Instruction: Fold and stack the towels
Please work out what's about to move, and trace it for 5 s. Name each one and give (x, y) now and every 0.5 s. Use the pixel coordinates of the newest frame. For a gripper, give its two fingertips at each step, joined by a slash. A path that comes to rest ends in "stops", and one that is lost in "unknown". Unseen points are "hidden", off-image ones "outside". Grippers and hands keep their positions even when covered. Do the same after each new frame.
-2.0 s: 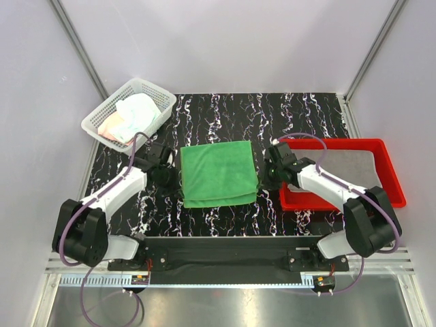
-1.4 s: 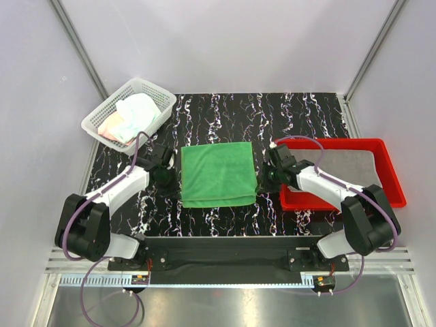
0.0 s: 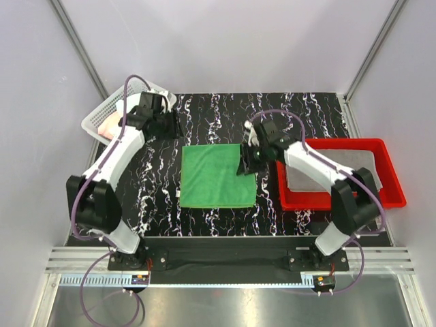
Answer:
green towel: (218, 176) (218, 176) (218, 176) (219, 175) (219, 175) (219, 175) (219, 174) (219, 171) stops
robot's left gripper: (174, 138)/(183, 136) (178, 143)/(185, 144) (180, 143)/(187, 144) (183, 147)/(184, 147) (181, 144)/(187, 146) (181, 146)/(187, 148) (185, 148)/(185, 148) (184, 143)/(184, 143) (183, 137)/(183, 137) (183, 137)/(183, 137) (181, 144)/(181, 144)
robot's right gripper: (238, 174)/(244, 174) (247, 145)/(253, 143) (249, 150)/(253, 148) (253, 147)/(253, 147) (250, 145)/(254, 143) (251, 145)/(252, 144) (251, 144)/(251, 144) (253, 137)/(253, 137) (253, 135)/(253, 135) (255, 133)/(255, 133) (258, 144)/(258, 144)

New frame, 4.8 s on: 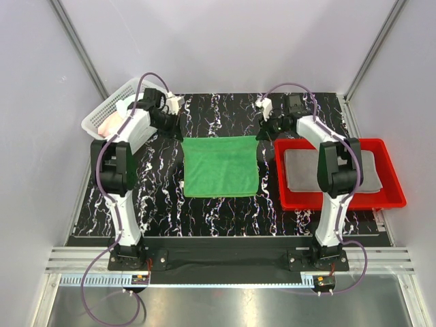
green towel: (221, 167) (221, 172) (221, 176) (222, 179) (222, 180) (222, 181) (222, 181) (221, 182) (219, 183) stops
robot's left gripper: (182, 140)/(182, 140) (182, 153)/(182, 153) (186, 170)/(186, 170) (184, 178)/(184, 178) (176, 172)/(180, 172) (189, 183)/(194, 182) (180, 190)/(186, 188) (181, 191)/(187, 188) (177, 196)/(182, 194) (173, 195)/(181, 192) (180, 197)/(180, 197)
robot's right gripper: (257, 138)/(257, 138) (259, 148)/(259, 148) (257, 173)/(257, 173) (261, 178)/(261, 178) (259, 190)/(263, 184) (250, 174)/(253, 173) (249, 192)/(251, 192) (253, 185)/(258, 185) (254, 190)/(259, 190) (253, 191)/(259, 192) (257, 194)/(257, 194)

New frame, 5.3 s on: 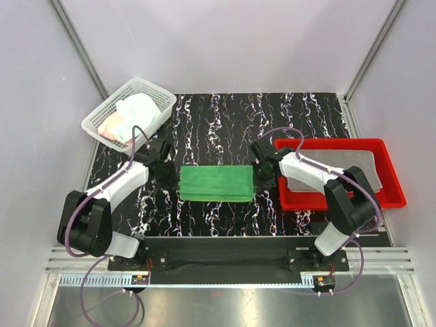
green towel: (217, 183) (215, 186) (216, 189) (216, 189) (216, 189) (217, 190) (229, 189) (260, 177) (286, 168) (306, 162) (315, 163)
robot's left gripper: (178, 188)/(178, 188) (174, 195)/(174, 195) (171, 198)/(176, 196) (179, 177)/(185, 175) (182, 191)/(187, 189) (180, 191)/(185, 189) (160, 152)/(168, 149) (163, 164)/(171, 161) (163, 164)/(172, 161) (164, 163)/(173, 160) (165, 153)/(174, 150)
robot's right gripper: (256, 191)/(256, 191) (254, 199)/(254, 199) (253, 203)/(257, 204) (247, 186)/(257, 188) (246, 190)/(253, 192) (248, 192)/(248, 192) (260, 189)/(260, 189) (289, 166)/(289, 166) (325, 157)/(325, 157) (343, 154)/(343, 154) (351, 151)/(352, 151)

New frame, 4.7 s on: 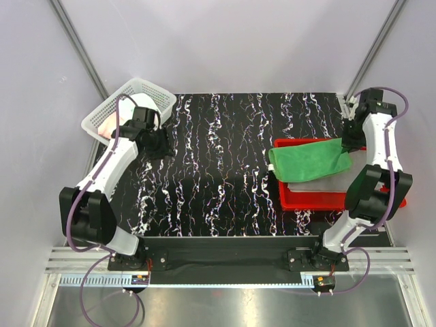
green towel: (310, 161) (318, 165) stops
pale mint towel: (136, 117) (136, 117) (136, 117) (136, 117) (136, 117) (138, 98) (177, 107) (199, 163) (209, 189) stops
robot's left gripper: (164, 157)/(173, 155) (165, 153)/(174, 150) (156, 135)/(167, 132) (118, 112)/(130, 108) (129, 125)/(131, 125) (127, 78)/(127, 78) (180, 117)/(180, 117) (184, 176)/(192, 174) (172, 176)/(179, 173) (175, 179)/(181, 176) (176, 177)/(182, 174)
robot's right gripper: (345, 152)/(345, 152) (349, 153)/(362, 156) (350, 125)/(371, 137) (284, 115)/(303, 122) (279, 114)/(296, 121) (273, 113)/(291, 119) (267, 115)/(279, 126) (246, 140)/(265, 143) (224, 153)/(234, 152) (212, 157)/(219, 155) (211, 159)/(211, 159)

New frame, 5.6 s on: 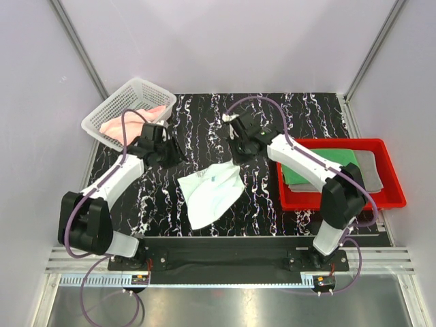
pale mint towel: (211, 192) (213, 192) (215, 193) (213, 191) (215, 191) (220, 188) (224, 185) (224, 186) (226, 177) (229, 160) (229, 156)
robot's left gripper: (180, 163)/(187, 160) (196, 169)/(203, 167) (214, 183)/(218, 183) (197, 162)/(198, 162) (184, 177)/(193, 175) (197, 163)/(203, 162) (204, 165)/(208, 165) (208, 166)/(208, 166) (203, 157)/(203, 157) (191, 129)/(191, 129) (178, 125)/(178, 125)
robot's right gripper: (235, 162)/(235, 162) (253, 193)/(253, 193) (256, 193)/(256, 193) (244, 174)/(244, 174) (253, 171)/(253, 171) (256, 165)/(256, 165) (255, 166)/(255, 166) (255, 166)/(255, 166) (253, 155)/(253, 155) (264, 122)/(264, 122) (274, 129)/(274, 129)

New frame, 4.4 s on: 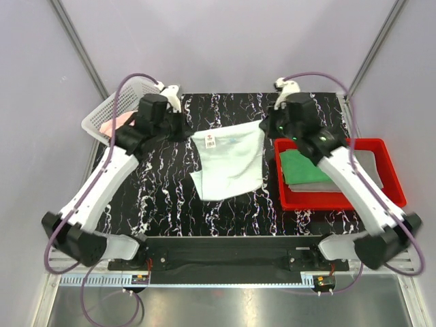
pale mint towel: (229, 161) (230, 153) (224, 170) (223, 159) (223, 162) (224, 169) (224, 175) stops
robot's left gripper: (193, 131)/(193, 131) (179, 127)/(179, 127) (187, 100)/(187, 100) (192, 110)/(192, 110) (191, 117)/(191, 117) (192, 143)/(192, 143) (192, 157)/(192, 157) (193, 181)/(193, 181) (187, 191)/(194, 191) (191, 196)/(195, 196) (184, 194)/(190, 193)
robot's right gripper: (262, 125)/(262, 125) (276, 130)/(276, 130) (256, 102)/(256, 102) (244, 111)/(244, 111) (245, 120)/(245, 120) (251, 145)/(251, 145) (251, 162)/(251, 162) (252, 184)/(252, 184) (252, 188)/(256, 188) (250, 194)/(254, 194) (252, 188)/(257, 188)

